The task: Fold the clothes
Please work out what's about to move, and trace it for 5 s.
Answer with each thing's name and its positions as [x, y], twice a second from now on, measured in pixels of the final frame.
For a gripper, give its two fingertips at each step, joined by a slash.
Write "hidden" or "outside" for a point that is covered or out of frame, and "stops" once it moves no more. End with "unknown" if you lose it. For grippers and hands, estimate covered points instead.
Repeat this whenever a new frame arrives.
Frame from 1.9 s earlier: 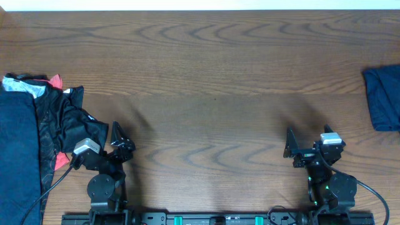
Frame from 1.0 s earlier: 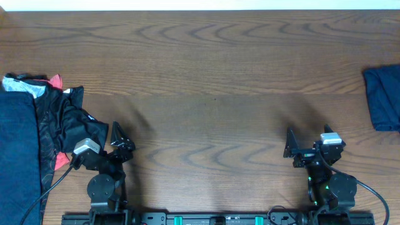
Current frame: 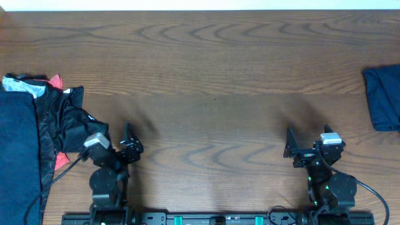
robot's left gripper: [104, 131]/[126, 123] [113, 125]/[136, 116] [81, 120]/[105, 108] [32, 170]/[45, 147] [21, 168]/[35, 145] [6, 167]/[23, 146] [18, 159]/[37, 140] [12, 163]/[30, 144] [17, 164]/[32, 148] [22, 156]/[23, 155] [17, 155]/[21, 151]

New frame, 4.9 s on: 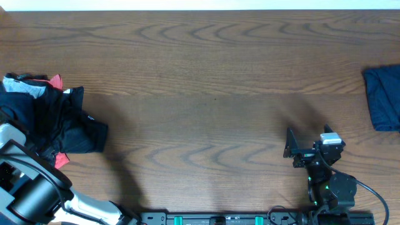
navy blue shorts: [19, 157] [16, 154] [42, 139] [116, 120] [169, 122] [200, 125] [203, 128] [208, 133] [207, 135] stops
robot's left gripper: [18, 157]/[22, 151] [17, 153]/[17, 152] outside [119, 62]/[120, 61] [189, 89]/[190, 89] [236, 121]/[237, 121] [242, 125]/[242, 126] [247, 137]/[247, 137] [231, 139]/[257, 153] [182, 110]/[215, 118] [144, 149]/[176, 148]
robot's right gripper: [289, 128]/[323, 125] [289, 128]/[323, 125] [289, 128]/[323, 125] [289, 128]/[323, 125] [289, 128]/[323, 125] [289, 128]/[323, 125] [287, 131]/[321, 127] [310, 108]/[353, 105] [311, 89]/[355, 86] [283, 103]/[316, 97] [268, 108]/[296, 106]

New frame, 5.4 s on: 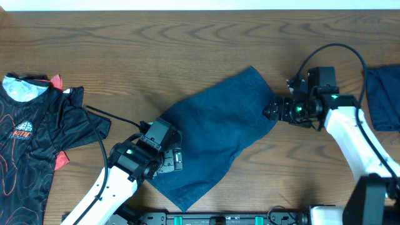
robot's left gripper: [146, 156]/[177, 154] [147, 157]/[178, 155] [146, 159]/[177, 156] [150, 181]/[179, 180] [179, 193]/[207, 198] [173, 204]/[202, 209] [172, 205]/[202, 210] [186, 207]/[187, 207] [179, 206]/[179, 206] [184, 187]/[184, 187] [188, 183]/[189, 183]
robot's right gripper: [264, 112]/[286, 118] [265, 109]/[281, 121] [271, 112]/[271, 112] [272, 111]/[272, 111] [272, 111]/[272, 111] [272, 111]/[272, 111] [271, 111]/[271, 111] [271, 112]/[271, 112] [271, 112]/[271, 112] [271, 112]/[271, 112] [272, 105]/[272, 105]

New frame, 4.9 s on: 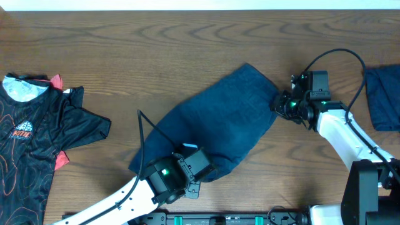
navy blue shorts: [207, 130] [207, 134] [208, 133] [217, 122] [237, 95] [290, 78] [330, 88] [290, 83] [289, 85] [291, 80] [300, 56]
robot's left gripper: [188, 182]/[189, 183] [198, 173]/[199, 173] [194, 167]/[195, 168] [173, 123]/[174, 123] [128, 75]/[129, 75] [73, 28]/[74, 28] [106, 37]/[108, 37] [168, 43]/[168, 43] [211, 71]/[215, 72] [249, 112]/[259, 118] [267, 104]/[283, 118]
robot's right gripper: [271, 105]/[271, 105] [272, 106]/[272, 106] [272, 106]/[272, 106] [281, 80]/[281, 80] [318, 29]/[318, 29] [382, 10]/[382, 10] [381, 14]/[381, 14] [322, 4]/[322, 4] [300, 12]/[300, 12] [324, 4]/[324, 4] outside

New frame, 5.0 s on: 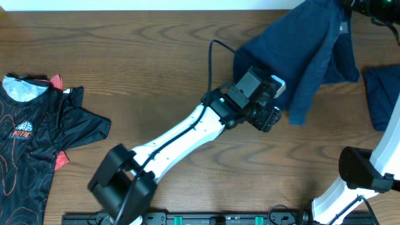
navy blue shorts: [300, 56] [296, 58] [293, 59] [290, 60] [289, 61] [288, 61] [288, 63] [288, 63] stops
robot's left gripper: [267, 104]/[283, 118] [270, 107]/[289, 121] [278, 100]/[301, 118] [288, 110]/[310, 129] [286, 112]/[308, 129] [284, 108]/[307, 125] [276, 104]/[292, 112] [276, 101]/[296, 112] [286, 108]/[307, 120] [294, 106]/[315, 120] [305, 115]/[321, 127]
robot's right gripper: outside outside outside outside [320, 2]/[320, 2] [319, 4]/[319, 4] [318, 8]/[318, 8] [318, 8]/[318, 8] [317, 9]/[317, 9] [312, 10]/[312, 10] [309, 11]/[309, 11]

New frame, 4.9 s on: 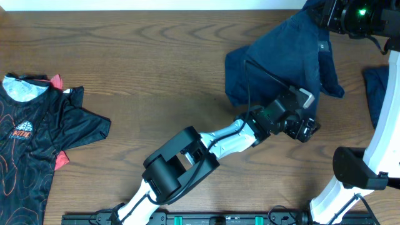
navy blue shorts: [286, 66] [286, 65] [285, 64] [284, 64] [283, 64] [282, 64] [281, 64] [280, 64] [279, 64] [275, 60] [253, 64]
robot's left gripper: [302, 112]/[323, 128] [290, 114]/[291, 114] [227, 85]/[228, 85] [251, 92]/[264, 99] [278, 102]/[294, 116] [281, 98]/[299, 113] [291, 108]/[292, 109] [280, 110]/[280, 111] [240, 95]/[240, 95] [177, 57]/[178, 57] [140, 43]/[141, 43]
robot's right gripper: [309, 11]/[309, 11] [309, 13]/[309, 13] [311, 13]/[311, 13] [311, 12]/[311, 12] [310, 16]/[310, 16] [307, 17]/[307, 17] [304, 18]/[304, 18] [304, 22]/[304, 22] [316, 19]/[316, 19] [324, 18]/[324, 18] [325, 10]/[325, 10]

